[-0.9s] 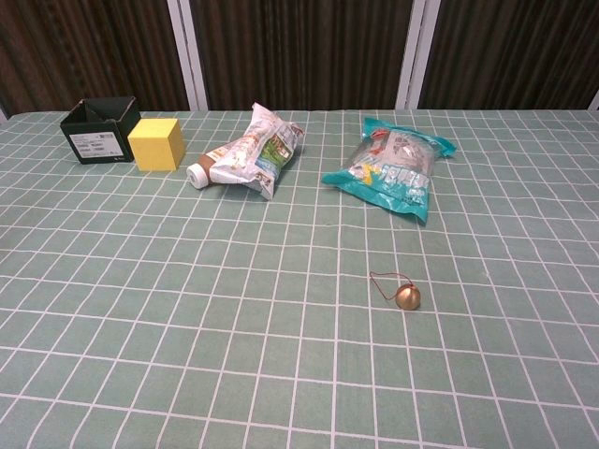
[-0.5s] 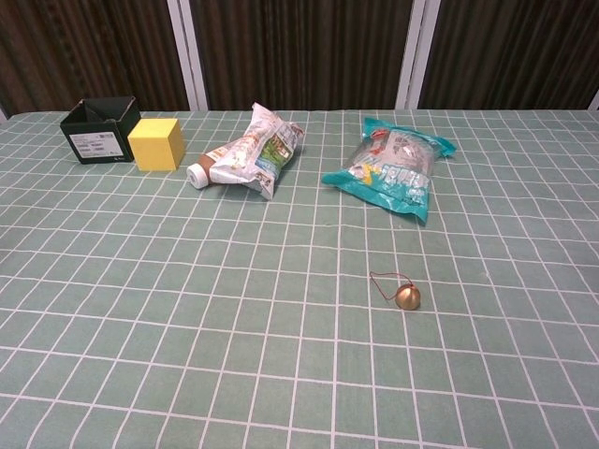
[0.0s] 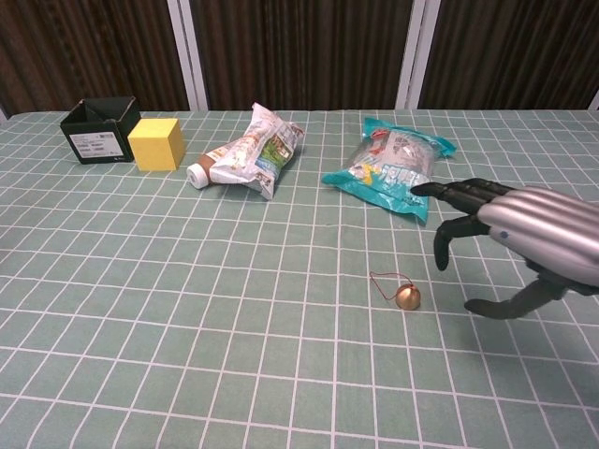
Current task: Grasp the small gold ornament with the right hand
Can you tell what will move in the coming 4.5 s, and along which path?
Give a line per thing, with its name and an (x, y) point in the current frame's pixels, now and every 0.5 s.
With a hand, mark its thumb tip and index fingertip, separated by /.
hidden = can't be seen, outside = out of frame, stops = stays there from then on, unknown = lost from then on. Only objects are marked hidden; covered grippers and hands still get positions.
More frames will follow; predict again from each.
small gold bell ornament with red string: (407, 297) (407, 297) (407, 297) (407, 297) (397, 287) (396, 268) (392, 275) (386, 293) (387, 298) (387, 298)
right robot hand: (467, 305)/(442, 268) (423, 288)/(415, 269) (416, 290)/(410, 276) (411, 290)/(408, 280) (398, 279)/(398, 272) (397, 258)/(397, 252) (395, 266)/(394, 259) (390, 286)/(382, 277) outside outside

